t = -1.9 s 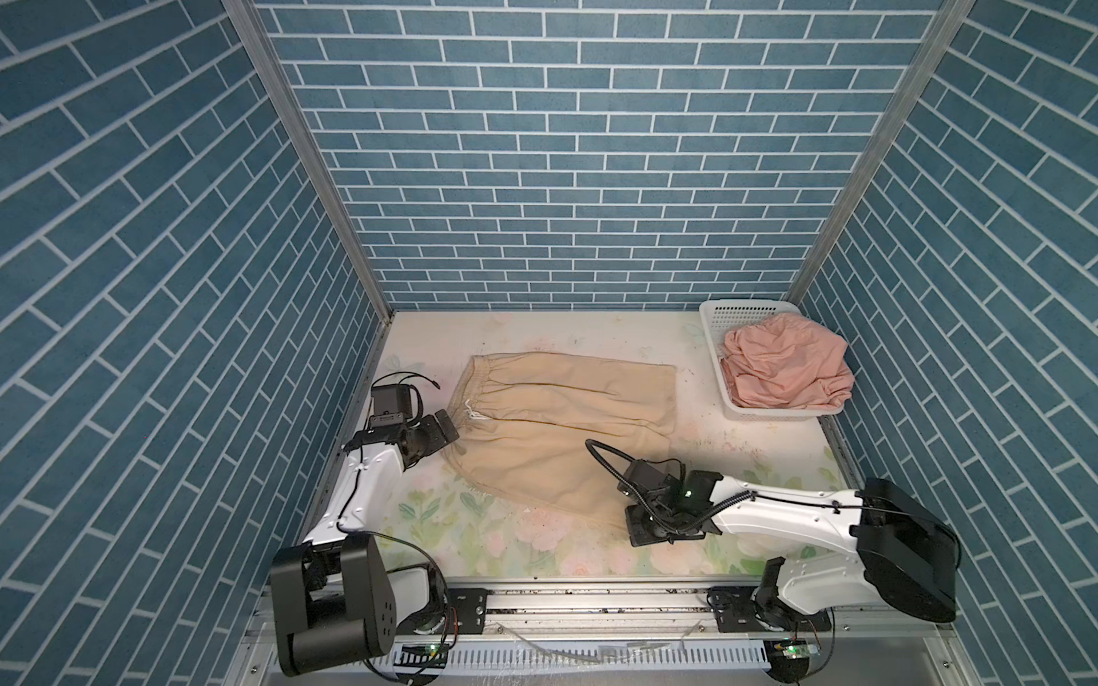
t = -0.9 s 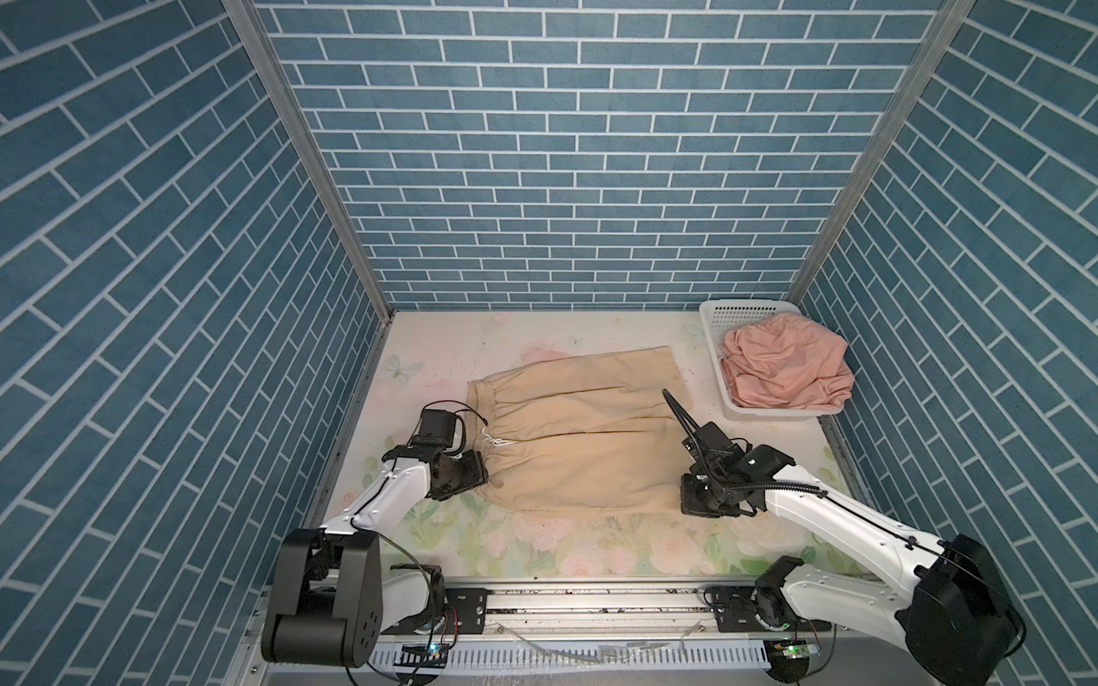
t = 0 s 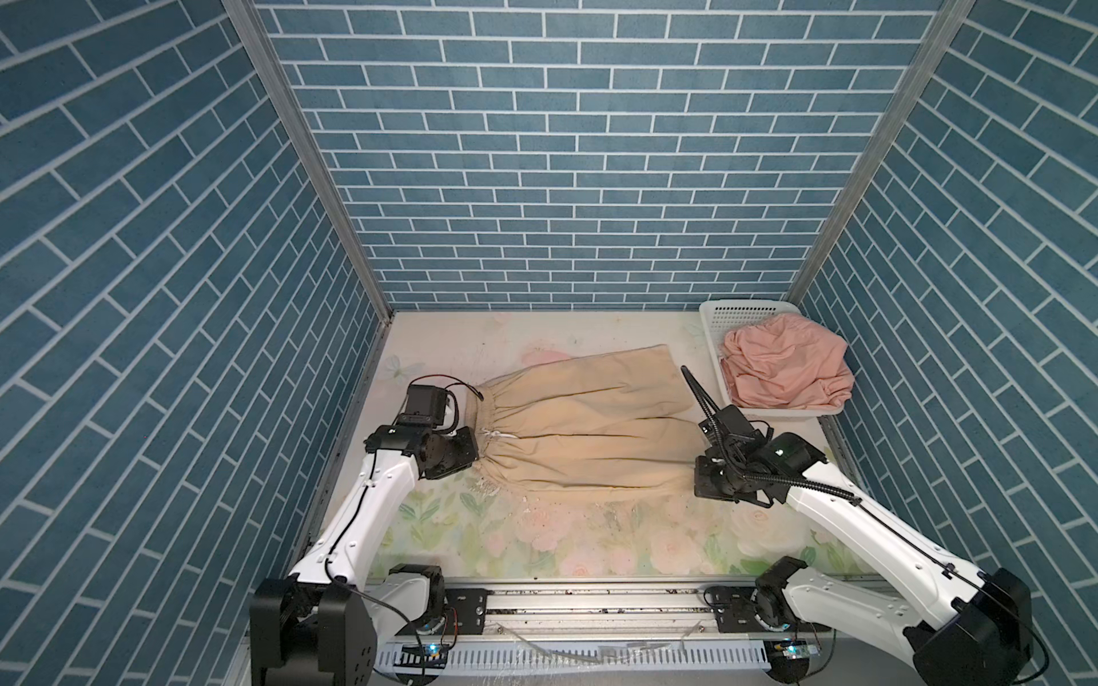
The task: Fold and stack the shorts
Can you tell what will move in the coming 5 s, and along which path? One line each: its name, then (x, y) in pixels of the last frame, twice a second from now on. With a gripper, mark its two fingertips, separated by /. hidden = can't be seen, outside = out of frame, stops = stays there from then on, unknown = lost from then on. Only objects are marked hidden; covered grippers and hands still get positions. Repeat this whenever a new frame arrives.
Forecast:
beige shorts: (588, 425) (587, 408) (588, 408) (584, 403) stops
robot's left gripper: (473, 457)/(475, 456) (469, 446)/(471, 446) (474, 423)/(476, 422) (468, 408)/(470, 407) (457, 402)/(473, 399) (422, 378)/(463, 367) (489, 403)/(525, 393) (481, 388)/(516, 382) (474, 391)/(510, 384) (474, 428)/(509, 412) (454, 439)/(493, 426)
robot's right gripper: (704, 485)/(705, 485) (712, 425)/(713, 425) (688, 361)/(689, 361) (672, 358)/(673, 358) (663, 365)/(667, 364) (665, 356)/(682, 356) (656, 391)/(664, 391) (632, 366)/(637, 366) (625, 358)/(639, 358) (667, 396)/(689, 398) (672, 421)/(695, 423)

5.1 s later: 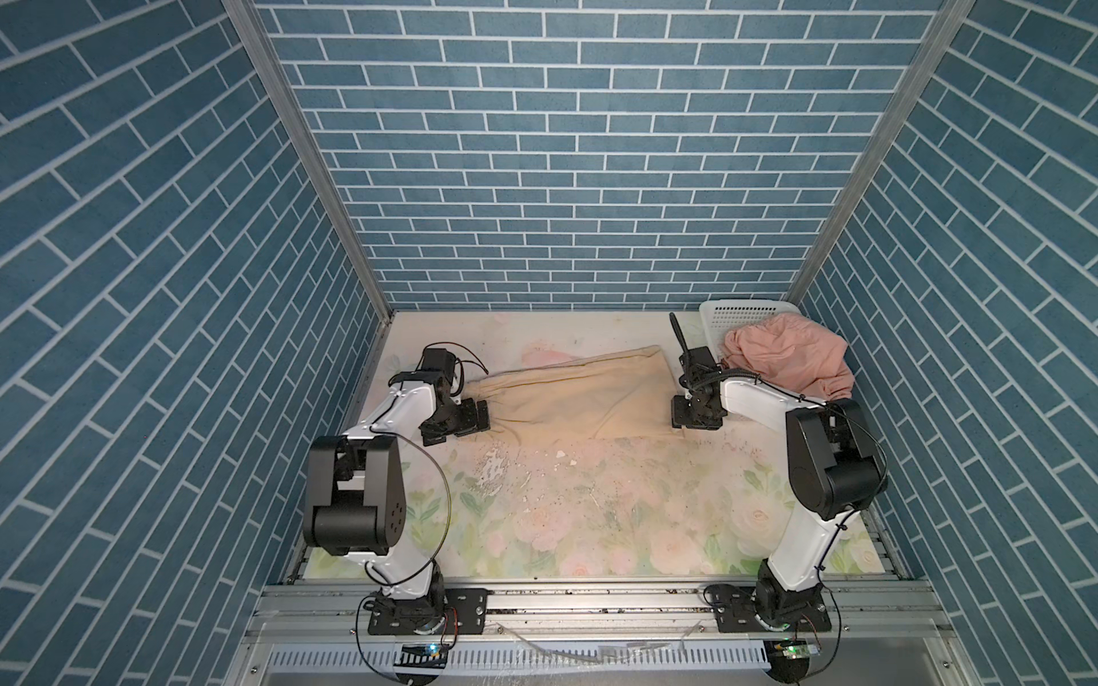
beige shorts: (580, 400) (576, 400) (574, 400) (572, 403) (570, 413) (568, 420) (569, 420) (575, 418) stops
robot's left gripper: (447, 438)/(487, 427) (424, 444)/(468, 437) (457, 389)/(496, 380) (472, 377)/(506, 370) (466, 397)/(501, 389) (435, 411)/(477, 399) (375, 442)/(425, 423) (380, 455)/(426, 433) (386, 447)/(423, 419) (389, 449)/(425, 420) (402, 459)/(433, 427)
robot's right gripper: (675, 421)/(698, 423) (688, 424)/(712, 422) (652, 405)/(674, 402) (597, 420)/(618, 414) (596, 427)/(616, 422) (595, 431)/(614, 418) (521, 458)/(534, 431) (491, 491)/(499, 459) (480, 491)/(483, 459) (479, 485)/(480, 462) (478, 479)/(478, 476)

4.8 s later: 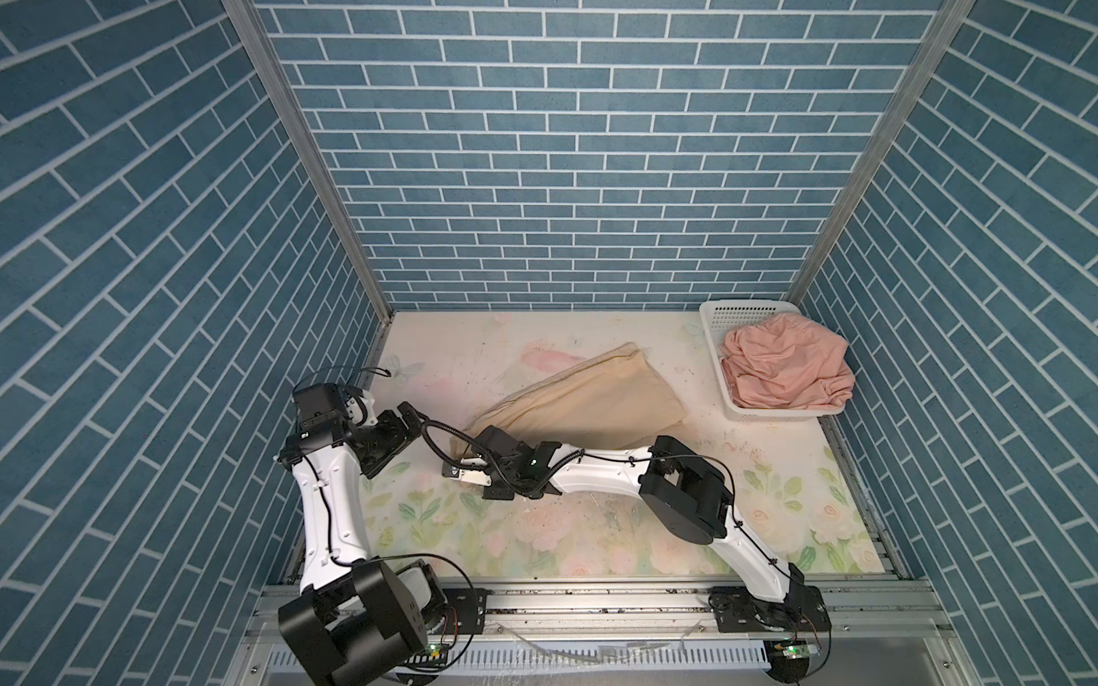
beige shorts: (583, 415) (582, 415) (582, 415) (582, 415) (571, 418) (558, 421) (545, 425) stops
robot's left gripper: (394, 451)/(428, 420) (420, 468)/(443, 433) (447, 476)/(462, 440) (467, 463)/(473, 453) (467, 443)/(468, 441) (452, 417)/(454, 416) (449, 411)/(451, 410) (455, 404)/(457, 403) (457, 397)/(459, 396) stops
robot's right gripper: (478, 477)/(478, 475) (482, 478)/(482, 476) (478, 470)/(479, 468) (479, 469)/(480, 466) (500, 453)/(508, 436) (557, 428)/(564, 420) (522, 482)/(523, 481) (533, 419)/(534, 419) (507, 411)/(507, 411) (532, 418)/(533, 418) (527, 471)/(527, 471)

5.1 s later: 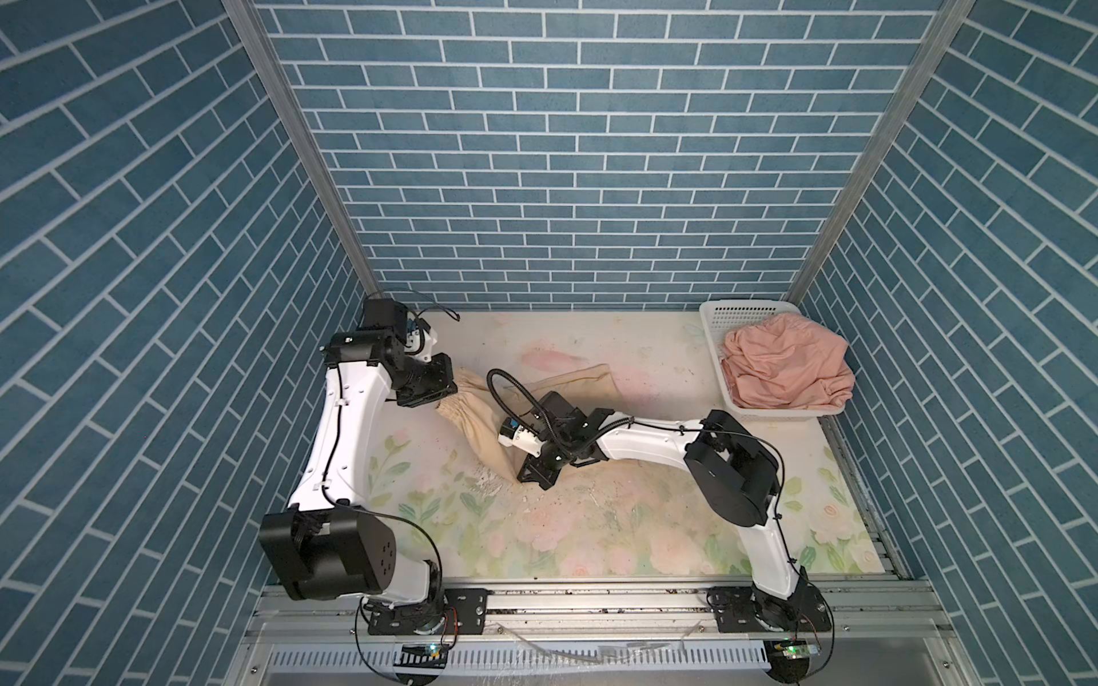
beige shorts: (540, 425) (542, 428) (553, 431) (561, 431) (568, 431) (571, 431) (574, 431) (576, 432) (575, 431) (580, 432) (584, 435)
robot's left gripper: (454, 390)/(456, 389) (456, 391)/(458, 390) (495, 383)/(498, 383) (561, 383)/(563, 383) (589, 404)/(592, 405) (588, 384)/(628, 391) (503, 401)/(547, 400) (575, 460)/(584, 462) (605, 475)/(606, 476) (602, 477)/(604, 477) (578, 473)/(613, 481)
robot's right gripper: (519, 480)/(519, 479) (528, 469)/(528, 469) (613, 477)/(613, 477) (614, 483)/(614, 483) (613, 487)/(614, 487) (626, 462)/(638, 457) (607, 421)/(628, 420) (601, 428)/(612, 431) (609, 426)/(611, 427) (622, 441)/(623, 442) (630, 453)/(646, 456)

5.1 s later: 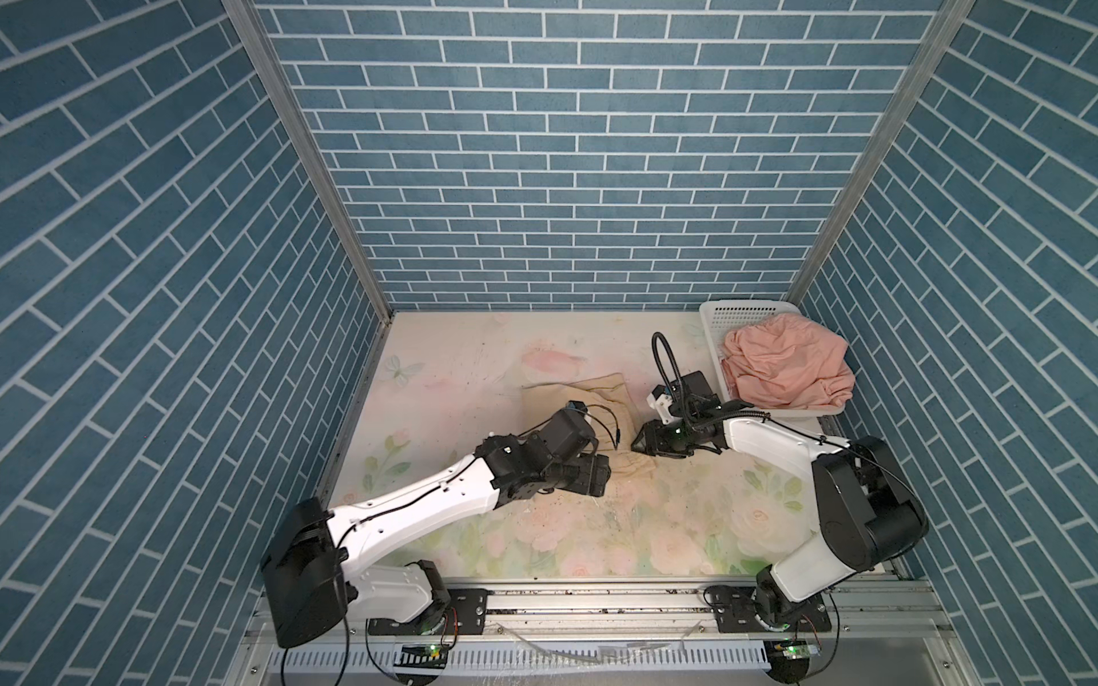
robot's left gripper: (570, 466)/(609, 473) (495, 458)/(537, 449) (508, 457)/(548, 451) (500, 481)/(540, 471) (507, 494)/(546, 484) (509, 498)/(548, 488) (502, 465)/(543, 459) (480, 460)/(523, 455) (474, 468)/(517, 462) (473, 474)/(516, 466) (493, 480)/(532, 470)
robot's right gripper: (632, 448)/(649, 450) (623, 430)/(637, 427) (631, 466)/(646, 461) (589, 392)/(607, 380) (568, 394)/(584, 382) (602, 402)/(620, 395) (634, 402)/(658, 396) (599, 441)/(617, 419) (571, 471)/(584, 449) (558, 438)/(577, 420) (597, 426)/(617, 410)

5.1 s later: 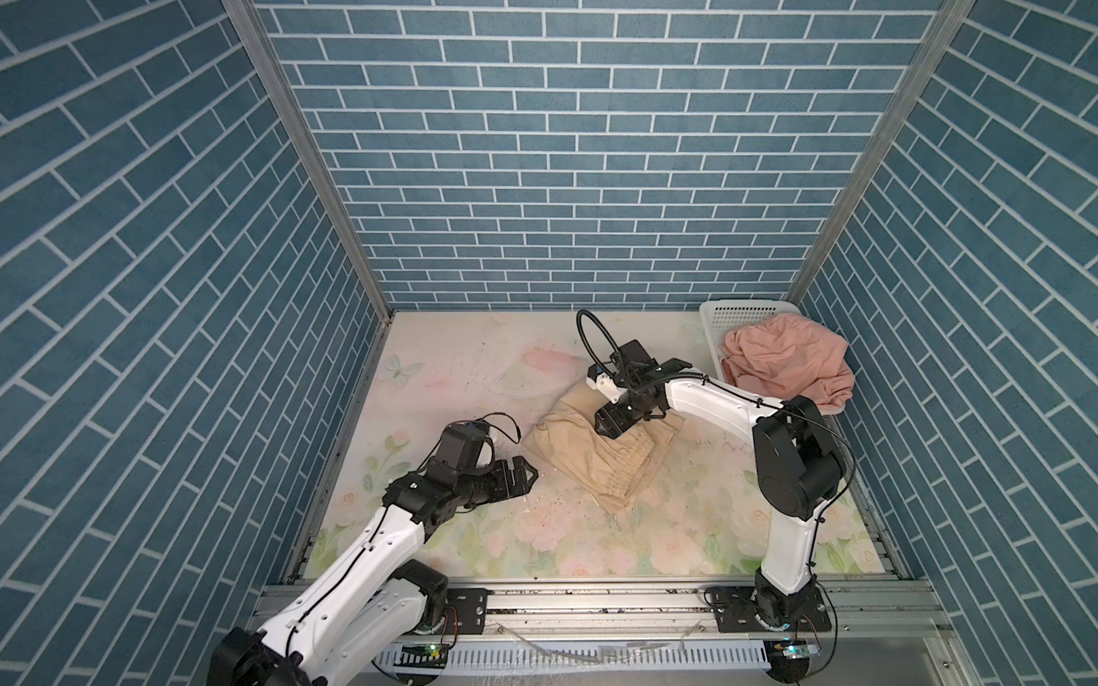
beige shorts: (600, 442) (611, 440) (617, 443) (619, 444) (619, 444) (615, 447) (598, 454) (571, 454) (560, 452) (558, 451) (526, 417)
robot's left gripper: (499, 485)/(537, 474) (540, 484)/(577, 478) (567, 476)/(602, 470) (579, 476)/(596, 474) (555, 466)/(594, 463) (516, 475)/(558, 471) (502, 481)/(544, 475) (506, 468)/(550, 464) (576, 502)/(591, 508) (592, 509)/(596, 510) (551, 467)/(553, 467)
robot's right gripper: (597, 430)/(617, 415) (626, 433)/(646, 421) (649, 453)/(662, 450) (657, 454)/(678, 452) (652, 432)/(678, 424) (649, 448)/(671, 440) (632, 472)/(644, 471) (585, 461)/(601, 462) (653, 452)/(673, 457) (669, 441)/(688, 448) (660, 446)/(678, 453)

